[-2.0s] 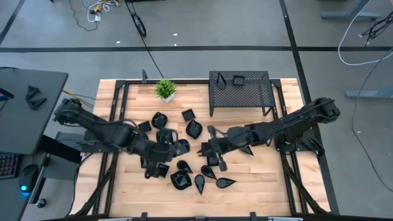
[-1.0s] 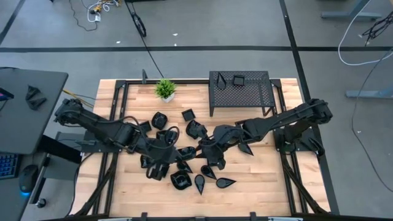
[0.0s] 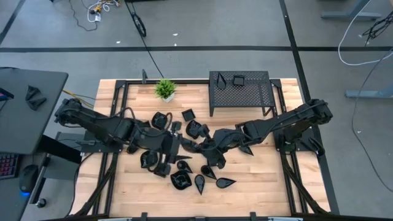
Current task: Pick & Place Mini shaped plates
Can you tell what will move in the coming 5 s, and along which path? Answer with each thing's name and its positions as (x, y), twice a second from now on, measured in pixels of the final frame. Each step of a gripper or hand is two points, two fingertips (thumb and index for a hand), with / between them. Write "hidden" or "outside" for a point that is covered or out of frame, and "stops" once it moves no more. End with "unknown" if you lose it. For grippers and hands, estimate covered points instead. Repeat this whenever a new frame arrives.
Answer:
black rounded mini plate: (189, 145) (227, 113) (246, 92) (251, 87) (256, 82) stops
robot's left gripper: (194, 146)/(192, 156) (180, 131)/(180, 141) (185, 139)/(185, 148) stops
robot's right gripper: (196, 150)/(196, 150) (234, 120)/(233, 120) (253, 103)/(253, 102) (257, 90)/(257, 89) (259, 88)/(258, 87) (260, 87)/(260, 81) (258, 92)/(258, 86) (239, 124)/(240, 117) (248, 152)/(252, 143) (248, 162)/(254, 154) (251, 157)/(257, 149)

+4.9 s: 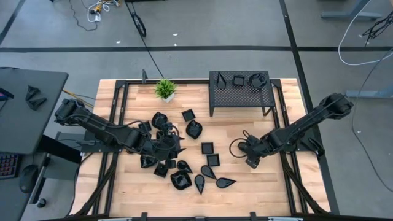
black teardrop mini plate: (245, 149) (244, 147) (242, 146) (242, 145) (242, 145) (242, 145) (241, 145) (238, 147) (234, 149) (228, 135) (223, 117)
robot's right gripper: (250, 159)/(256, 151) (251, 142)/(258, 137) (239, 137)/(245, 133) (247, 155)/(251, 148) (244, 156)/(247, 146) (246, 156)/(251, 146) (240, 154)/(247, 145) (238, 152)/(243, 144) (235, 155)/(239, 148) (227, 150)/(232, 143) (219, 128)/(226, 123)

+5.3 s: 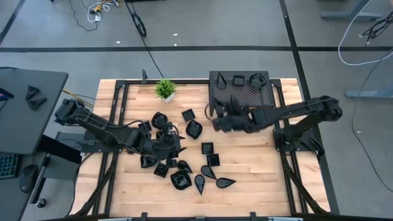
black teardrop mini plate: (219, 106) (220, 91) (221, 82) stops
robot's right gripper: (217, 111)/(224, 107) (218, 90)/(226, 88) (217, 86)/(225, 85) (218, 84)/(226, 84) (218, 85)/(226, 84) (218, 85)/(226, 84) (218, 85)/(227, 84) (219, 87)/(222, 86) (219, 86)/(220, 86) (222, 87)/(223, 87) (223, 84)/(223, 84)

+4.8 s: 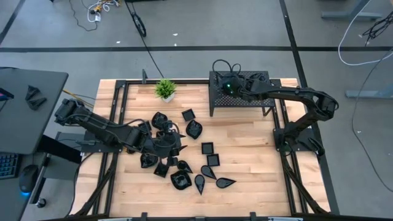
robot's left gripper: (185, 136)/(187, 145) (185, 136)/(187, 145) (185, 136)/(187, 145) (185, 136)/(187, 145) (185, 136)/(187, 145) (185, 136)/(187, 145) (185, 136)/(187, 145) (178, 141)/(179, 149) (170, 146)/(172, 154) (175, 142)/(177, 150) (176, 140)/(178, 148)
robot's right gripper: (223, 86)/(223, 86) (226, 84)/(226, 84) (226, 85)/(226, 85) (224, 85)/(224, 85) (222, 84)/(223, 84) (220, 84)/(220, 84) (218, 81)/(219, 81) (208, 116)/(208, 116) (209, 147)/(209, 146) (196, 148)/(195, 142) (198, 140)/(197, 136)

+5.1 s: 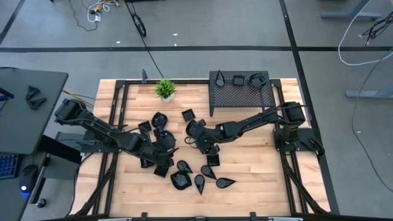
black rounded mini plate: (194, 129) (194, 129) (194, 127) (192, 129) (204, 118) (232, 98) (253, 85) (253, 83) stops
human hand: outside outside outside outside outside outside outside outside outside (78, 32)/(73, 35) (156, 42)/(151, 45)
robot's right gripper: (199, 139)/(198, 136) (199, 138)/(197, 135) (197, 134)/(197, 133) (196, 135)/(196, 135) (200, 145)/(200, 144) (233, 102)/(233, 102) (253, 93)/(253, 92) (256, 88)/(256, 87) stops

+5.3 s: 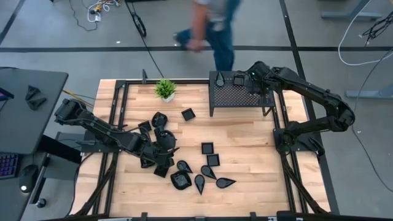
black square mini plate: (213, 160) (213, 160) (213, 160) (213, 160) (213, 160) (213, 160) (213, 160) (213, 159) (216, 146) (226, 118) (236, 90)
human hand: (203, 48)/(198, 52) (325, 84)/(321, 89) outside outside outside outside outside outside outside outside outside
robot's right gripper: (259, 87)/(259, 86) (251, 88)/(251, 88) (251, 87)/(251, 87) (251, 88)/(251, 88) (243, 92)/(243, 92) (214, 138)/(214, 138) (215, 173)/(214, 168) (215, 166)/(214, 164) (215, 165)/(215, 165) (219, 146)/(219, 146) (236, 94)/(236, 94)

